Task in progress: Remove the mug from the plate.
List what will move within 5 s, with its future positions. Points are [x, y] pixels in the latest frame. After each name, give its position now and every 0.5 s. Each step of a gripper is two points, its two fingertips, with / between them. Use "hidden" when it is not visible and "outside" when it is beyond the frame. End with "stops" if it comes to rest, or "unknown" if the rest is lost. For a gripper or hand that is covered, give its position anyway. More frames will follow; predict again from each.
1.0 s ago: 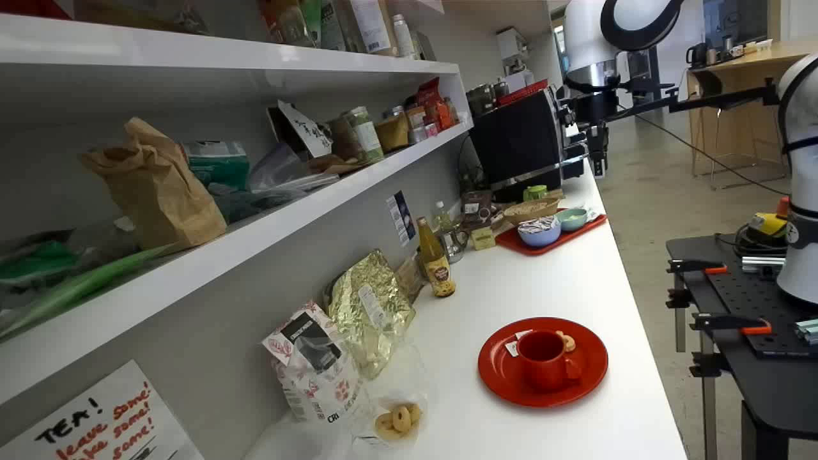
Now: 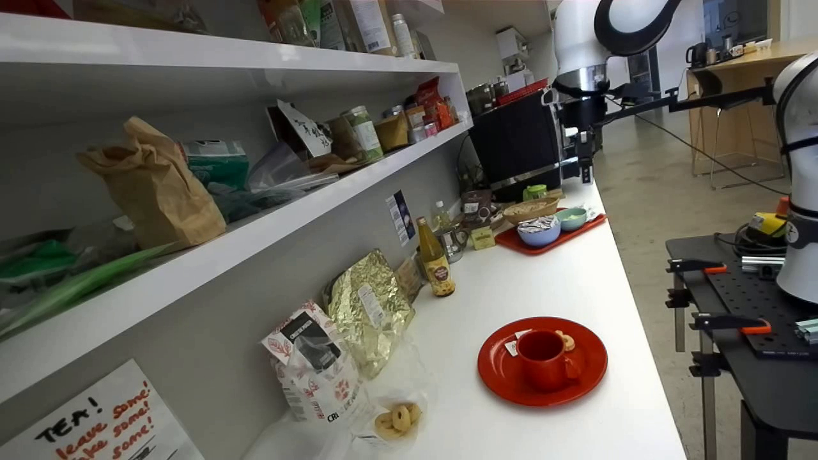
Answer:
gripper: [587, 178]/[586, 186] [557, 229]/[556, 241] [518, 274]/[517, 289] [504, 306]/[505, 322] [508, 309]/[513, 321] [523, 318]/[533, 330] [526, 319]/[536, 333] [529, 322]/[538, 338] [536, 329]/[544, 342] [540, 335]/[541, 337] [536, 331]/[537, 333]

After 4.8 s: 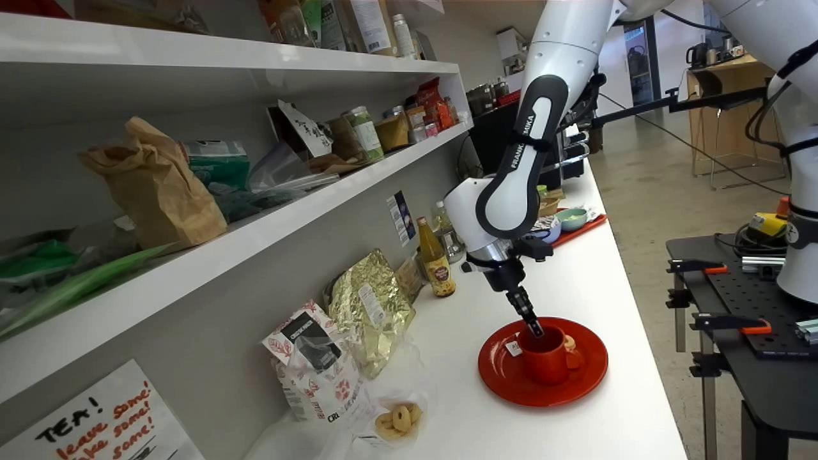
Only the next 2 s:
red mug: [546, 355] [532, 347] [521, 353] [521, 380] [520, 406]
gripper: [538, 334]/[539, 335] [527, 325]/[527, 326] [515, 330]/[516, 332] [510, 357]/[512, 358] [506, 378]/[507, 380]

